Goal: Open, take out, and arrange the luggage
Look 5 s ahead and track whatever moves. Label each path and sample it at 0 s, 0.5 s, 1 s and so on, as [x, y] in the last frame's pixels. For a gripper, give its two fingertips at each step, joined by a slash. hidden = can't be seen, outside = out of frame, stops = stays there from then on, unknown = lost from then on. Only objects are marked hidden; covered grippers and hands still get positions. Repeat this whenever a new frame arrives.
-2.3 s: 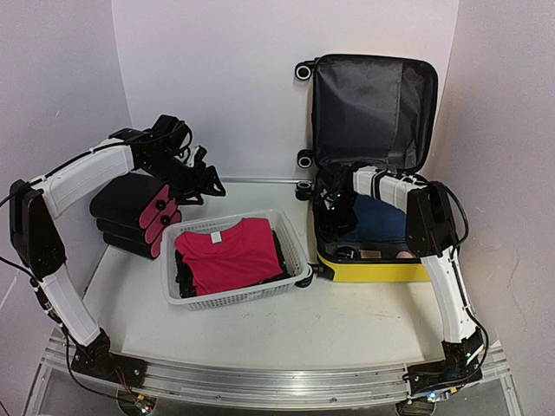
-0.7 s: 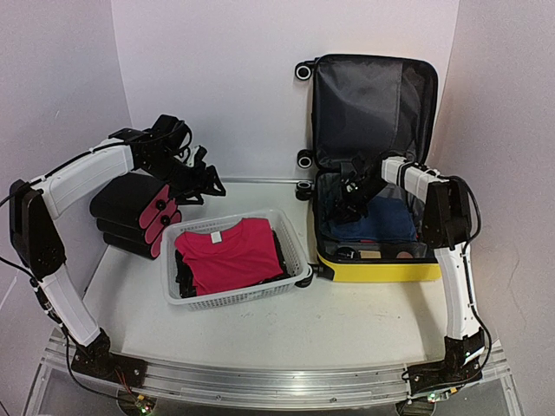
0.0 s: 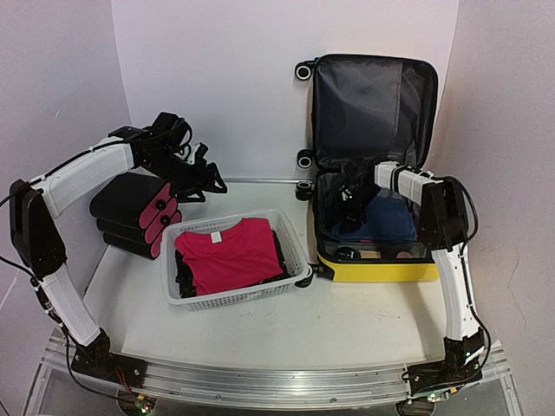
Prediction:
robot's left gripper: [205, 199]/[226, 191] [205, 198]/[226, 190] [205, 198]/[226, 190] [205, 198]/[226, 190] [214, 207]/[234, 196] [218, 208]/[237, 194] [240, 204]/[256, 184] [287, 211]/[297, 185] [323, 221]/[332, 193] [333, 230]/[342, 203] [335, 232]/[343, 212]
robot's right gripper: [328, 229]/[340, 233] [327, 233]/[338, 235] [333, 233]/[334, 233] [337, 226]/[338, 226] [343, 215]/[343, 215] [357, 212]/[358, 212] [360, 204]/[360, 205] [363, 198]/[363, 199] [354, 208]/[354, 208] [347, 214]/[347, 214] [343, 222]/[344, 222]

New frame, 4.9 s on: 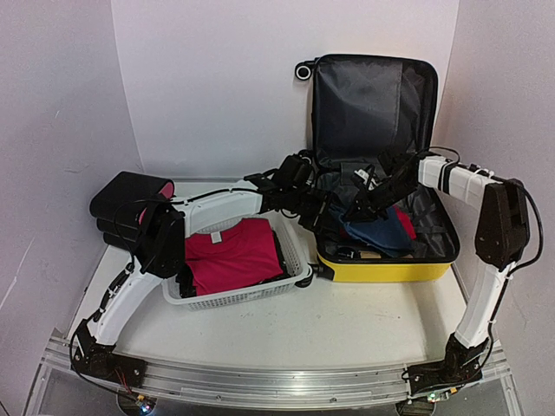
folded blue garment: [373, 225] [371, 227] [370, 228] [361, 229] [333, 226] [301, 227] [269, 239] [243, 251] [237, 253] [232, 255] [227, 257]
robot's left gripper: [335, 232]/[344, 210] [333, 229]/[342, 211] [334, 223]/[335, 221] [328, 218]/[329, 217] [314, 205]/[315, 205] [267, 220]/[268, 219] [219, 241]/[220, 241] [199, 246]/[200, 246] [189, 254]/[190, 254] [183, 260]/[185, 260] [160, 248]/[184, 245]
robot's right gripper: [344, 221]/[344, 221] [342, 225]/[343, 225] [338, 228]/[338, 229] [334, 218]/[348, 226] [369, 189]/[384, 201] [371, 192]/[386, 203] [370, 193]/[388, 207] [369, 190]/[387, 204] [366, 192]/[384, 206] [363, 197]/[381, 211] [363, 206]/[384, 217]

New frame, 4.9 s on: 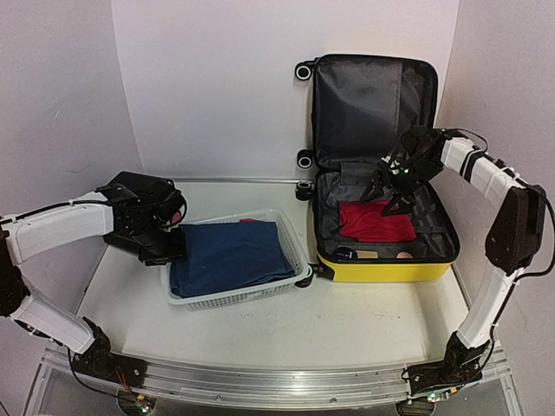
folded red garment: [376, 222] [376, 222] [376, 222] [378, 222] [379, 222] [379, 222] [378, 222] [380, 221] [376, 219] [364, 208] [357, 202]
robot's left gripper: [165, 261]/[185, 259] [174, 189]/[201, 188] [199, 194]/[224, 198] [200, 196]/[226, 200] [195, 195]/[229, 200] [194, 195]/[228, 199] [194, 196]/[229, 198] [195, 198]/[230, 197] [192, 193]/[225, 182] [197, 203]/[228, 185] [198, 209]/[228, 189]
robot's right gripper: [362, 202]/[382, 214] [359, 221]/[372, 223] [354, 230]/[364, 228] [349, 237]/[365, 231] [352, 241]/[364, 235] [359, 237]/[361, 236] [361, 234]/[363, 233] [365, 226]/[367, 226] [363, 217]/[365, 218] [363, 202]/[364, 204] [361, 182]/[362, 184]

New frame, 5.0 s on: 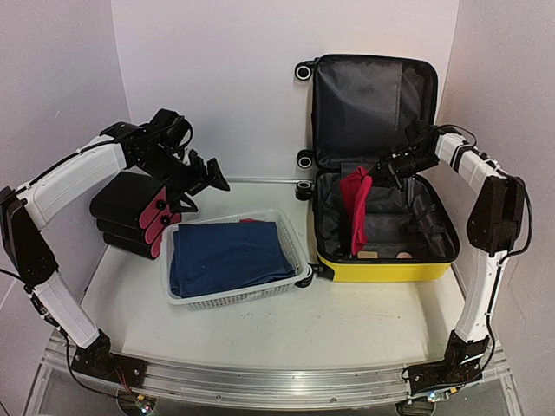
folded red garment: [356, 202] [341, 196] [323, 211] [307, 223] [296, 237] [294, 240] [294, 240] [294, 240] [296, 242] [276, 246] [257, 251]
robot's left gripper: [198, 209]/[228, 189] [208, 211]/[236, 186] [233, 222]/[251, 190] [241, 229]/[257, 198] [241, 233]/[252, 198] [258, 214]/[265, 176] [258, 234]/[269, 198] [264, 230]/[273, 197] [270, 215]/[272, 208] [259, 207]/[260, 205] [239, 223]/[240, 222]
robot's right gripper: [361, 182]/[362, 184] [345, 175]/[346, 177] [315, 185]/[316, 187] [279, 197]/[281, 199] [266, 215]/[268, 216] [267, 217]/[268, 218] [267, 217]/[269, 219] [267, 217]/[269, 219] [268, 218]/[269, 219] [278, 210]/[296, 221] [308, 193]/[324, 208]

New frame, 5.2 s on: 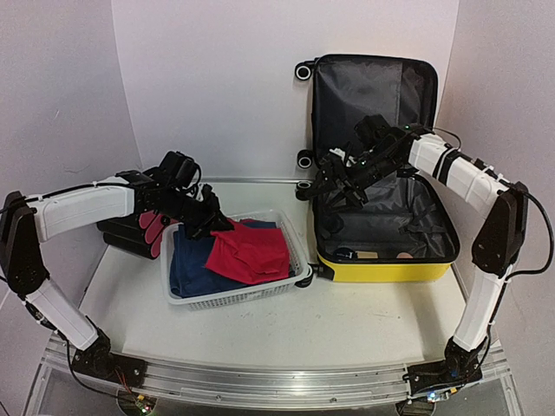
folded blue garment: [227, 257] [227, 257] [227, 257] [227, 257] [227, 257] [227, 257] [227, 257] [227, 257] [227, 260] [223, 263] [225, 244]
folded red garment: [250, 252] [234, 255] [222, 258] [219, 259] [219, 259] [219, 259] [219, 259] [219, 259] [218, 262] [214, 264] [217, 244]
robot's left gripper: [230, 230]/[232, 228] [210, 242]/[212, 241] [192, 252]/[201, 249] [145, 209]/[174, 200] [117, 103]/[153, 87] [151, 146]/[186, 136] [154, 231]/[185, 223] [159, 270]/[176, 267] [163, 272]/[170, 271] [146, 275]/[153, 274] [161, 235]/[167, 233]
robot's right gripper: [308, 196]/[325, 211] [309, 196]/[326, 210] [308, 199]/[325, 213] [384, 183]/[406, 196] [454, 165]/[488, 173] [425, 192]/[456, 203] [392, 210]/[419, 224] [391, 203]/[417, 217] stops

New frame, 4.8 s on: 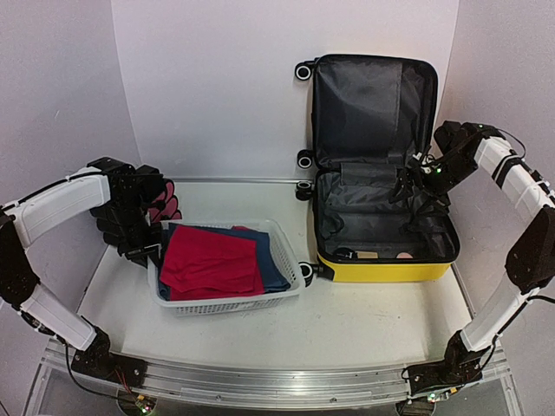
folded blue garment: [221, 262] [231, 223] [243, 199] stops
folded red garment: [211, 263] [224, 222] [236, 199] stops
white plastic basket: [224, 267] [236, 231] [247, 206] stops
black and pink drawer box: [136, 214] [136, 214] [136, 214] [136, 214] [136, 214] [134, 220] [128, 232] [125, 237] [125, 237] [127, 236] [137, 232]
robot's left gripper: [151, 267]/[158, 265] [172, 214]/[177, 213] [191, 194]/[196, 193] [186, 182]/[200, 181] [145, 150]/[173, 149] [154, 177]/[178, 177] [167, 215]/[193, 216] [97, 202]/[125, 184] [76, 236]/[99, 211] [89, 238]/[112, 217] [121, 244]/[147, 229]

